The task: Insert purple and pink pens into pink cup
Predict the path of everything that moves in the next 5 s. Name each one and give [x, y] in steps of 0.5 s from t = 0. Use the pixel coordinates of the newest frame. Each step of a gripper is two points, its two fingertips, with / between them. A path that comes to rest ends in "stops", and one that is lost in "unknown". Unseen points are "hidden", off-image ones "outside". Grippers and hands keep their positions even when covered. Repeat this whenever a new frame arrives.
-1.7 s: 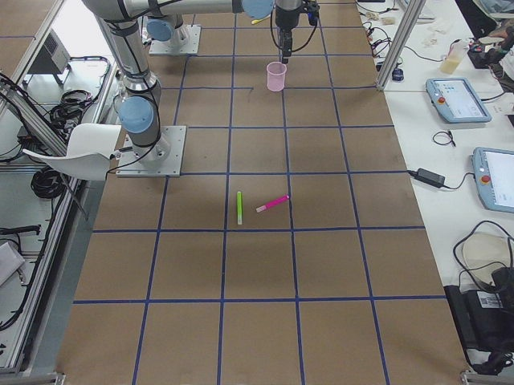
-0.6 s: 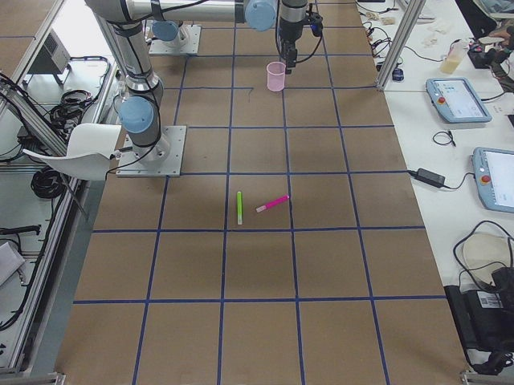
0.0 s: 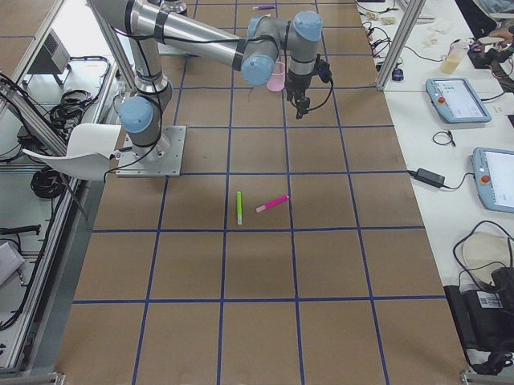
pink pen: [272, 204] [272, 204] [272, 204] [272, 204] [272, 204] [274, 198] [281, 176] [288, 155] [287, 103] [285, 64] [283, 54]
right gripper: [299, 119]/[303, 113] [297, 155]/[301, 149] [295, 190]/[299, 185] [292, 203]/[291, 197] [290, 202]/[288, 197] [289, 194]/[287, 190] [295, 171]/[293, 168] [301, 148]/[299, 145] [298, 95]/[296, 92] [294, 54]/[292, 51] [291, 44]/[289, 41]

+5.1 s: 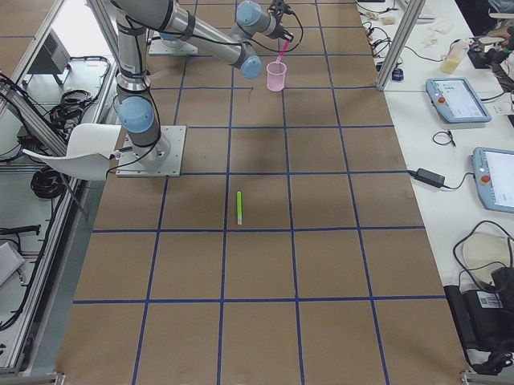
pink pen: [282, 52] [281, 59] [279, 66] [278, 73] stops
purple pen: hidden hidden hidden hidden hidden hidden hidden [282, 62] [281, 65] [279, 68] [277, 71]
right gripper: [290, 41]/[288, 38] [296, 45]/[294, 42] [302, 49]/[300, 45] [307, 54]/[306, 49] [312, 57]/[311, 53] [312, 61]/[312, 56] [301, 63]/[300, 59] [290, 66]/[290, 62] stops

